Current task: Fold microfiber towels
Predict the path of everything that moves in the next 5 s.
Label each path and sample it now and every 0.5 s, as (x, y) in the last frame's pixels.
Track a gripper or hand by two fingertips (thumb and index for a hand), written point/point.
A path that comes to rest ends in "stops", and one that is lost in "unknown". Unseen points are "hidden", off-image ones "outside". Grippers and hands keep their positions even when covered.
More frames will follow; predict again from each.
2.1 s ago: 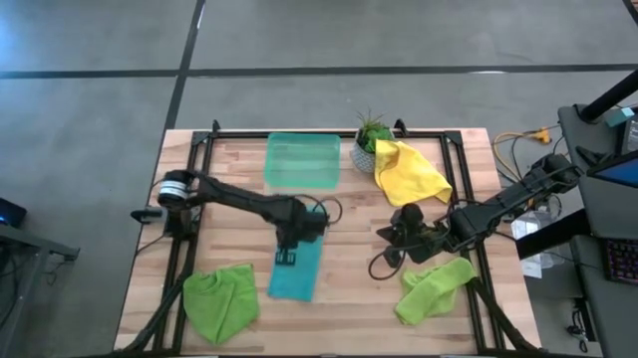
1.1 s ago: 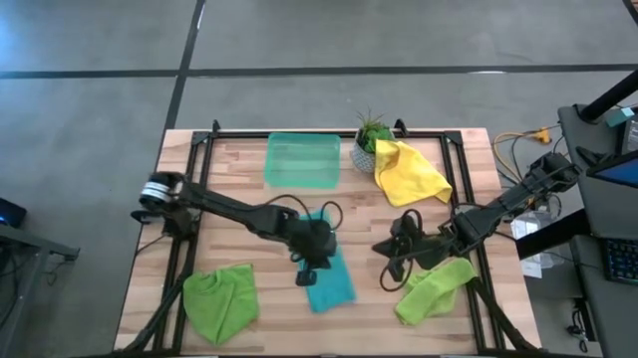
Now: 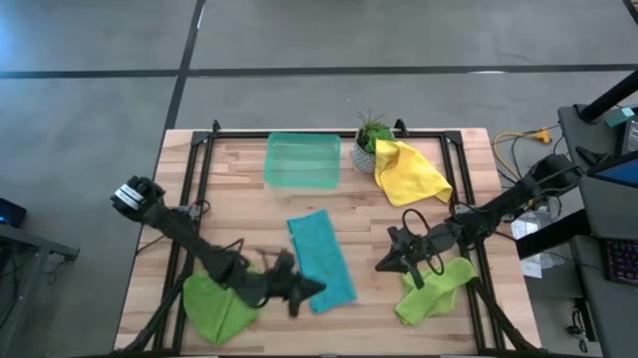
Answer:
robot's left gripper: (327, 285)/(327, 285) (336, 274)/(337, 279) (332, 290)/(325, 310) (324, 301)/(314, 318) (316, 301)/(306, 319) (318, 303)/(312, 320) (315, 307)/(313, 312) (316, 308)/(316, 308) (321, 308)/(321, 308) (326, 311)/(326, 311) (329, 311)/(329, 311)
robot's right gripper: (374, 268)/(374, 268) (373, 270)/(373, 270) (379, 277)/(379, 277) (379, 277)/(379, 277) (379, 277)/(379, 277) (380, 277)/(380, 277) (380, 277)/(380, 277) (377, 277)/(377, 277) (369, 294)/(366, 291) (368, 300)/(359, 293) (365, 292)/(358, 287)

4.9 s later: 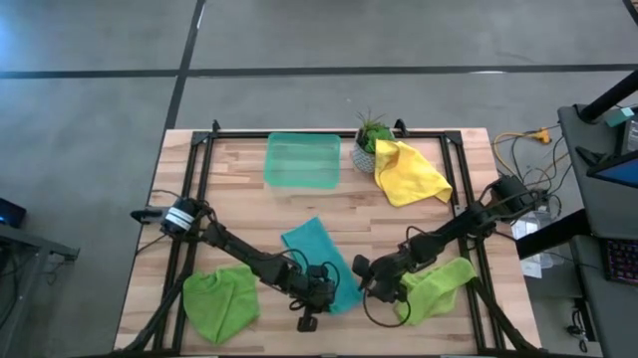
teal microfiber towel: (322, 266) (322, 266) (322, 266) (325, 266) (338, 269) (347, 271) (345, 268) (343, 265) (338, 259) (330, 251) (328, 247)
robot's left gripper: (329, 311)/(329, 311) (329, 311)/(329, 311) (329, 310)/(329, 310) (329, 310)/(329, 310) (339, 308)/(339, 308) (339, 296)/(339, 296) (331, 290)/(331, 290) (329, 278)/(329, 278) (328, 271)/(328, 271) (314, 254)/(314, 254) (315, 246)/(315, 246)
robot's right gripper: (365, 294)/(358, 288) (367, 297)/(360, 292) (365, 298)/(360, 295) (365, 296)/(364, 295) (382, 305)/(382, 304) (376, 290)/(376, 290) (365, 271)/(364, 271) (359, 261)/(359, 261) (355, 252)/(355, 252) (345, 241)/(345, 241) (342, 234)/(342, 234)

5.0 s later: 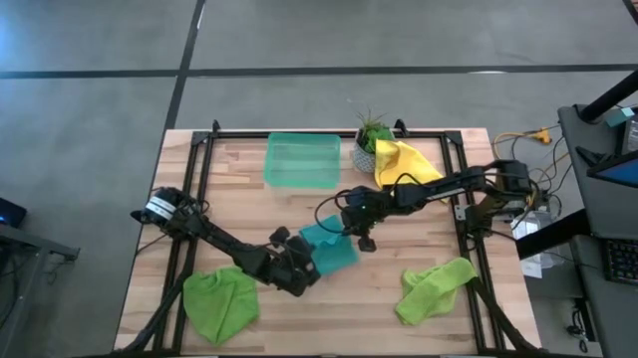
teal microfiber towel: (328, 247) (326, 245) (326, 242) (325, 239) (324, 236) (320, 233) (315, 226) stops
robot's left gripper: (315, 246)/(315, 246) (310, 242)/(311, 243) (299, 223)/(309, 228) (296, 221)/(297, 222) (297, 223)/(297, 223) (297, 226)/(297, 226) (298, 227)/(298, 227) (298, 227)/(298, 227) (307, 218)/(307, 218) (305, 231)/(305, 231) (320, 236)/(320, 236)
robot's right gripper: (342, 234)/(342, 234) (342, 236)/(342, 236) (338, 232)/(338, 232) (332, 220)/(332, 220) (328, 217)/(328, 217) (315, 212)/(315, 212) (305, 207)/(305, 206) (304, 199)/(304, 192) (324, 230)/(324, 225) (329, 226)/(330, 221) (361, 220)/(361, 215)

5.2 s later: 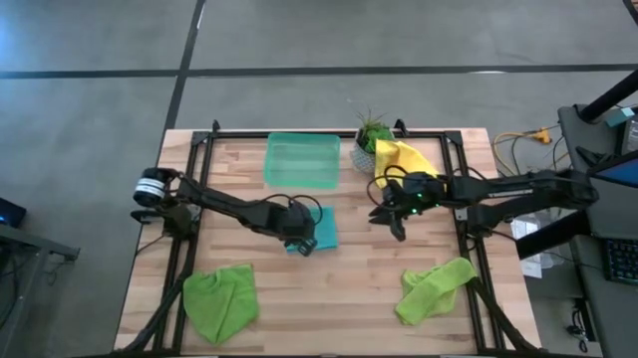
teal microfiber towel: (312, 229) (329, 245) (352, 259) stops
robot's left gripper: (300, 233)/(300, 233) (318, 266)/(318, 266) (341, 267)/(341, 267) (324, 240)/(324, 240) (322, 246)/(322, 246) (318, 270)/(318, 270) (309, 261)/(309, 261) (320, 261)/(320, 261) (326, 256)/(326, 256) (327, 259)/(327, 259) (332, 255)/(332, 255)
robot's right gripper: (369, 222)/(369, 217) (376, 228)/(376, 223) (379, 241)/(378, 236) (378, 254)/(378, 250) (370, 266)/(371, 262) (360, 253)/(362, 249) (358, 266)/(360, 261) (359, 278)/(362, 274) (360, 261)/(363, 257) (353, 241)/(355, 237) (354, 233)/(356, 228)

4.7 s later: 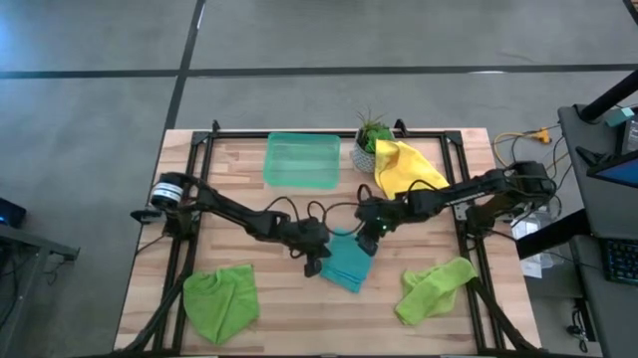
teal microfiber towel: (348, 260) (348, 260) (349, 260) (348, 260) (347, 258) (345, 253) (342, 251) (338, 249) (329, 250) (316, 256) (304, 270)
robot's left gripper: (331, 255)/(331, 255) (330, 256)/(330, 256) (330, 257)/(330, 257) (330, 257)/(330, 257) (331, 256)/(331, 256) (333, 235)/(333, 235) (332, 244)/(332, 244) (328, 240)/(328, 240) (326, 232)/(326, 232) (314, 221)/(314, 221) (298, 216)/(298, 216)
robot's right gripper: (356, 240)/(357, 236) (356, 234)/(359, 226) (353, 238)/(356, 230) (354, 240)/(356, 237) (351, 235)/(351, 235) (352, 235)/(352, 235) (347, 232)/(347, 232) (345, 237)/(345, 237) (341, 238)/(341, 238) (323, 248)/(323, 248) (305, 263)/(305, 263)

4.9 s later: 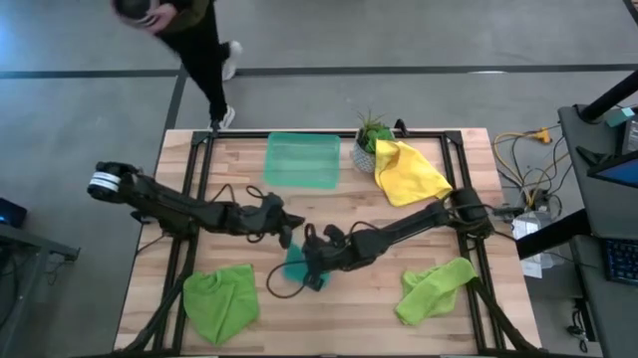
teal microfiber towel: (306, 266) (301, 278) (302, 280) (313, 262) (315, 250) (314, 240) (314, 231) (313, 231) (311, 233) (307, 230) (302, 224)
black round object with white stripes: (137, 7) (91, 37) (86, 37) (18, 130) hidden hidden hidden hidden hidden hidden hidden
hand on the left: (113, 3)/(124, 20) (70, 30)/(79, 53) (80, 51)/(106, 58) (18, 111)/(31, 150) outside outside outside outside outside outside outside
hand on the right: (149, 12)/(146, 28) (108, 37)/(105, 59) (108, 17)/(119, 50) outside outside outside outside outside outside outside outside
robot's left gripper: (304, 219)/(304, 219) (290, 222)/(290, 222) (278, 272)/(278, 272) (293, 277)/(293, 277) (303, 263)/(303, 263) (306, 242)/(306, 242) (299, 219)/(299, 219) (300, 222)/(300, 222) (302, 222)/(302, 222) (300, 219)/(300, 219) (297, 208)/(297, 208)
robot's right gripper: (307, 259)/(307, 259) (305, 273)/(305, 273) (308, 262)/(308, 262) (316, 244)/(316, 244) (318, 221)/(318, 221) (325, 217)/(325, 217) (320, 213)/(321, 213) (312, 218)/(312, 218) (300, 234)/(300, 234) (304, 238)/(304, 238) (305, 237)/(305, 237)

